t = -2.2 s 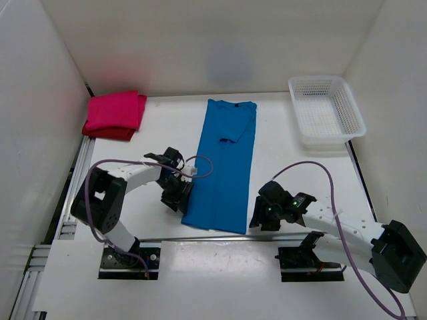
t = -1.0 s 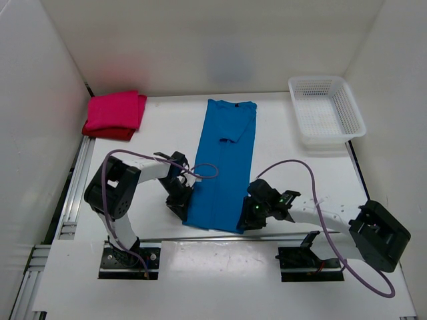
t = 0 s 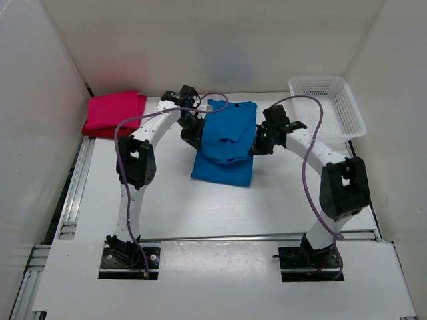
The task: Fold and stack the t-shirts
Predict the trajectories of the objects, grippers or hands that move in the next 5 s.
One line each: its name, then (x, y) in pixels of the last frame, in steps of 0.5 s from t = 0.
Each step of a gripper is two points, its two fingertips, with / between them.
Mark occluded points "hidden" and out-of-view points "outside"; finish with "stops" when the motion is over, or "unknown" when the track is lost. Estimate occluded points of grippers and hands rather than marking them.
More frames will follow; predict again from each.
blue t-shirt: (225, 144) (225, 143) (225, 141) (226, 141) (226, 141) (223, 168) (226, 184) stops
robot's left gripper: (201, 150)/(201, 150) (198, 140)/(198, 140) (187, 135)/(199, 137) (188, 168)/(200, 169) (195, 171)/(195, 171) (187, 204)/(190, 206) (200, 179)/(209, 189) (223, 183)/(235, 201) (217, 182)/(229, 200) (214, 172)/(227, 188) (207, 153)/(221, 167)
robot's right gripper: (249, 153)/(249, 153) (250, 149)/(250, 149) (249, 138)/(259, 143) (244, 174)/(254, 180) (244, 178)/(244, 178) (249, 204)/(249, 204) (256, 223)/(261, 224) (254, 220)/(267, 225) (252, 218)/(265, 224) stops

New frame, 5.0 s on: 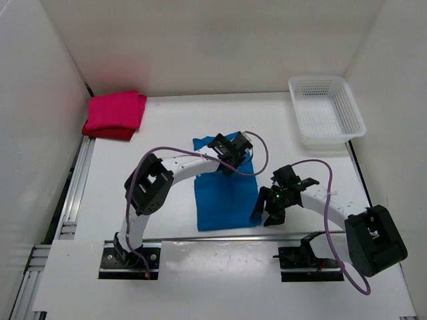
blue t-shirt: (226, 184) (226, 184) (226, 184) (226, 184) (226, 184) (226, 184) (226, 184) (226, 184) (226, 184) (223, 171) (220, 154)
robot's left gripper: (207, 154)/(222, 167) (187, 167)/(204, 180) (184, 209)/(197, 225) (179, 158)/(195, 168) (184, 213)/(192, 220) (193, 221)/(201, 230) (197, 222)/(204, 230) (204, 227)/(205, 228) (202, 227)/(202, 227) (201, 199)/(201, 199) (190, 143)/(190, 143)
robot's right gripper: (251, 218)/(263, 224) (251, 218)/(264, 224) (251, 219)/(263, 224) (252, 219)/(264, 224) (251, 219)/(264, 224) (251, 219)/(264, 224) (250, 219)/(263, 224) (251, 219)/(261, 224) (257, 221)/(257, 221) (251, 180)/(251, 180) (241, 135)/(241, 135)

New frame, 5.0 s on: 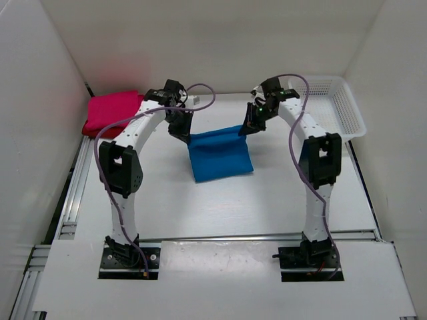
robot's left gripper: (190, 143)/(190, 143) (189, 145)/(189, 145) (182, 136)/(187, 136) (183, 126)/(189, 127) (195, 139)/(200, 141) (188, 130)/(201, 133) (171, 117)/(190, 121) (174, 149)/(192, 153) (182, 157)/(198, 159) (188, 157)/(203, 158) (201, 157)/(201, 157)
robot's right gripper: (240, 135)/(240, 135) (239, 142)/(239, 142) (236, 127)/(242, 132) (242, 118)/(242, 118) (227, 134)/(227, 134) (237, 128)/(237, 128) (253, 120)/(254, 121) (242, 146)/(248, 150) (240, 152)/(246, 156) (238, 154)/(243, 157) (235, 156)/(239, 159)

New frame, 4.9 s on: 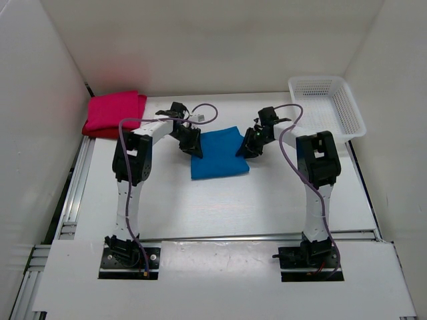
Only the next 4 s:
blue t-shirt: (219, 154) (198, 144) (169, 125) (149, 111) (128, 107) (121, 104) (117, 105) stops
robot's left gripper: (201, 158)/(202, 158) (178, 144)/(179, 144) (147, 122)/(148, 122) (130, 107)/(131, 107) (110, 102)/(111, 102) (100, 101)/(102, 101) (78, 112)/(94, 107) (96, 95)/(115, 91) (95, 134)/(122, 131)
robot's right gripper: (236, 156)/(241, 158) (238, 160)/(243, 163) (244, 160)/(249, 163) (245, 161)/(250, 164) (248, 161)/(252, 163) (248, 161)/(252, 163) (248, 162)/(253, 164) (250, 159)/(259, 162) (269, 174)/(291, 178)

